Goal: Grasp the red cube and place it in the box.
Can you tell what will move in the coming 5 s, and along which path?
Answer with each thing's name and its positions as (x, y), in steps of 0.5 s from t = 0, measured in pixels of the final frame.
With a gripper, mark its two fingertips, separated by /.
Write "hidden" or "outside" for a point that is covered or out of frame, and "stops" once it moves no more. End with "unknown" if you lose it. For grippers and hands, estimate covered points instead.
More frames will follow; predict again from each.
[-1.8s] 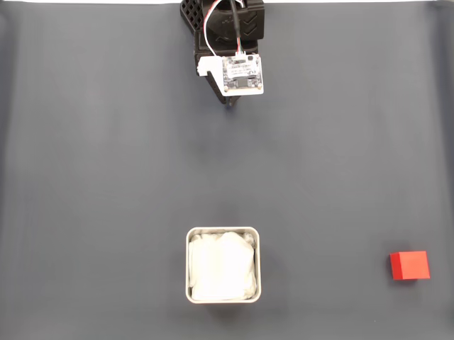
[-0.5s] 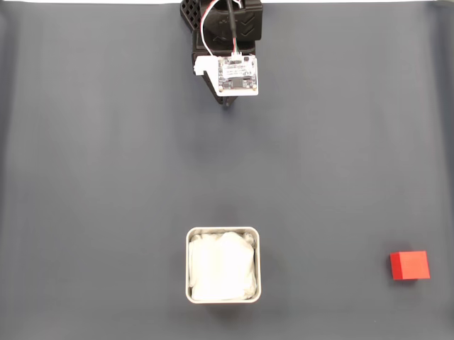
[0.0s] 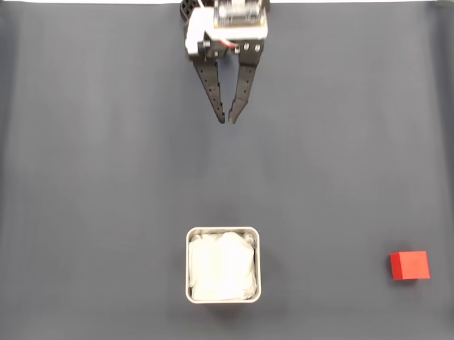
black robot gripper: (223, 123)/(231, 123) (244, 124)/(253, 123) (265, 125)/(274, 124) (296, 130)/(305, 127) (331, 141)/(340, 138) (356, 163)/(364, 158) (369, 192)/(378, 185) (383, 221)/(392, 211) (389, 237)/(408, 220) (390, 246)/(420, 223) (393, 255)/(428, 230)

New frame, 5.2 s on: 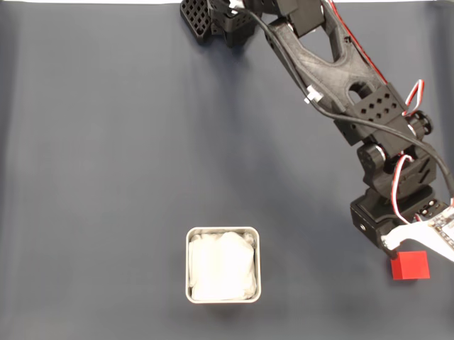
red cube: (409, 265) (409, 265) (409, 265) (409, 265) (418, 264) (425, 261) (426, 260) (427, 260) (427, 260) (425, 260) (420, 261)
black robot gripper: (394, 259)/(431, 233) (394, 264)/(433, 239) (394, 267)/(433, 242) (397, 271)/(437, 246) (409, 273)/(445, 245) (418, 271)/(450, 242) (420, 270)/(450, 241) (415, 268)/(447, 241) (414, 267)/(441, 246) (413, 267)/(436, 250) (406, 267)/(430, 251)

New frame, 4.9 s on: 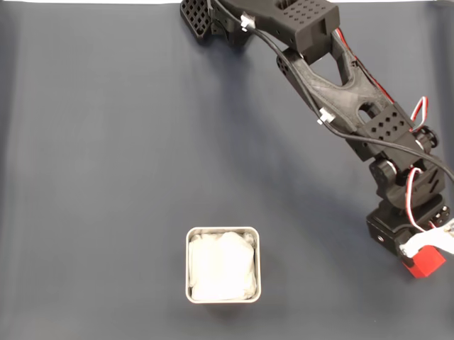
red cube: (423, 260) (404, 265) (383, 268) (351, 264) (315, 260) (290, 260) (264, 261) (246, 261) (239, 261) (233, 261) (228, 263)
black robot gripper: (411, 266)/(433, 250) (389, 271)/(416, 254) (365, 274)/(397, 257) (331, 268)/(368, 256) (296, 263)/(335, 256) (270, 262)/(309, 258) (245, 261)/(284, 261) (227, 260)/(266, 262) (221, 260)/(260, 263) (215, 259)/(254, 264) (210, 259)/(264, 261)

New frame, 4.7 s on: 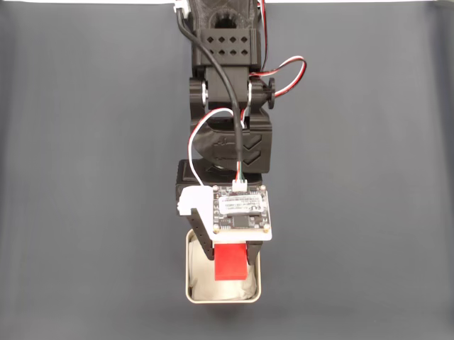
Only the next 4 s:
red cube: (231, 261) (227, 264) (223, 266) stops
black robot gripper: (212, 259)/(251, 264) (209, 259)/(272, 258) (206, 259)/(290, 254) (206, 263)/(295, 255) (208, 252)/(289, 245) (215, 200)/(259, 196) (221, 147)/(230, 147) (222, 128)/(229, 129) (222, 108)/(228, 110)

